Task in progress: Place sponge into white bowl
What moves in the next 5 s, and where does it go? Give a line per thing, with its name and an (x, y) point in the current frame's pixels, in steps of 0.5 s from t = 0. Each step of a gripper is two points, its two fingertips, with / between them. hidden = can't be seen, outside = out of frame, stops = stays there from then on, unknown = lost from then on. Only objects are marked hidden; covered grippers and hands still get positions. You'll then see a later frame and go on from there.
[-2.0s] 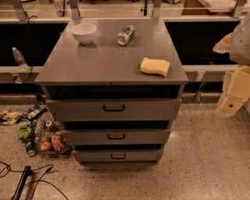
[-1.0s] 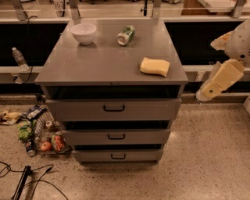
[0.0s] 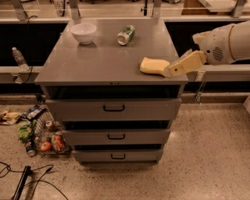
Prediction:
yellow sponge: (155, 67) (155, 67) (155, 67) (155, 67) (155, 67) (155, 67) (155, 67) (151, 65) (146, 57) (142, 49) (139, 43)
robot gripper: (166, 73)/(193, 38) (164, 73)/(189, 42) (163, 73)/(183, 42) (159, 74)/(178, 43) (156, 75)/(173, 45) (157, 76)/(171, 51) (157, 73)/(163, 59) (155, 70)/(159, 58) (150, 63)/(154, 51) (145, 55)/(150, 44) (142, 49)/(146, 39)

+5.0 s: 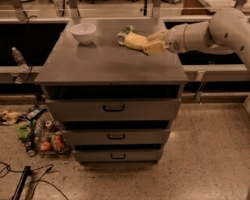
yellow sponge: (139, 43) (123, 47) (112, 31) (107, 12) (101, 7) (92, 4) (85, 3) (82, 5) (80, 9) (80, 11) (77, 13)
robot gripper: (142, 49)/(146, 39) (127, 51)/(129, 42) (115, 36)/(118, 27) (110, 17)/(115, 8) (104, 12)/(109, 3) (95, 8)/(100, 0) (87, 7)/(91, 0) (83, 10)/(87, 1) (82, 14)/(86, 5) (81, 16)/(85, 7) (79, 17)/(83, 9)

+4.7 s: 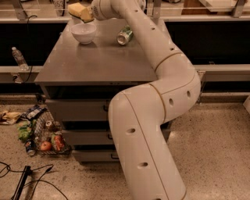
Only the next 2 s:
yellow sponge: (79, 12) (77, 13) (74, 15) (78, 20) (83, 25)
robot gripper: (81, 16)/(85, 8) (78, 18)/(83, 9) (75, 19)/(80, 11) (76, 16)/(84, 5) (77, 12)/(88, 0)

